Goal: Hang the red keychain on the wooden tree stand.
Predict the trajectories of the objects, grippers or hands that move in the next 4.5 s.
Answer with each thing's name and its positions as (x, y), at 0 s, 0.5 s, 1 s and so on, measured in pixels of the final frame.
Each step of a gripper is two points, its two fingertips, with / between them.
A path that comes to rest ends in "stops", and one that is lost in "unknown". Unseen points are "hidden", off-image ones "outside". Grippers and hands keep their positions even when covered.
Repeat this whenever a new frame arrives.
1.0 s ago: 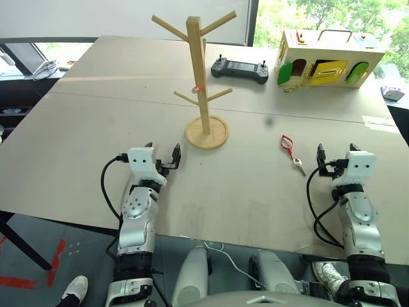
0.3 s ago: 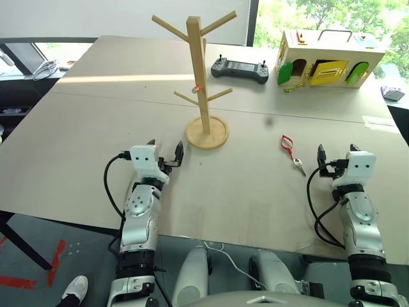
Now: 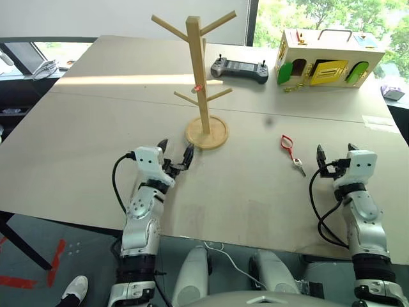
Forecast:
red keychain with keys: (291, 154) (291, 154) (291, 154) (291, 154) (291, 154) (275, 107) (248, 102) (223, 104) (199, 105) (199, 100)
left gripper: (167, 139)/(192, 143) (212, 159)/(231, 184) (215, 156)/(234, 182) (215, 155)/(233, 181) (214, 155)/(233, 182) (190, 123)/(217, 146) (154, 96)/(180, 118) (133, 85)/(153, 105) (137, 93)/(156, 114) (138, 94)/(157, 115)
right gripper: (319, 145)/(350, 143) (282, 150)/(305, 142) (275, 145)/(301, 140) (274, 153)/(298, 150) (287, 152)/(291, 151) (279, 111)/(282, 108) (254, 102)/(257, 98) (230, 105)/(232, 100) (201, 104)/(203, 98) (201, 102)/(206, 91)

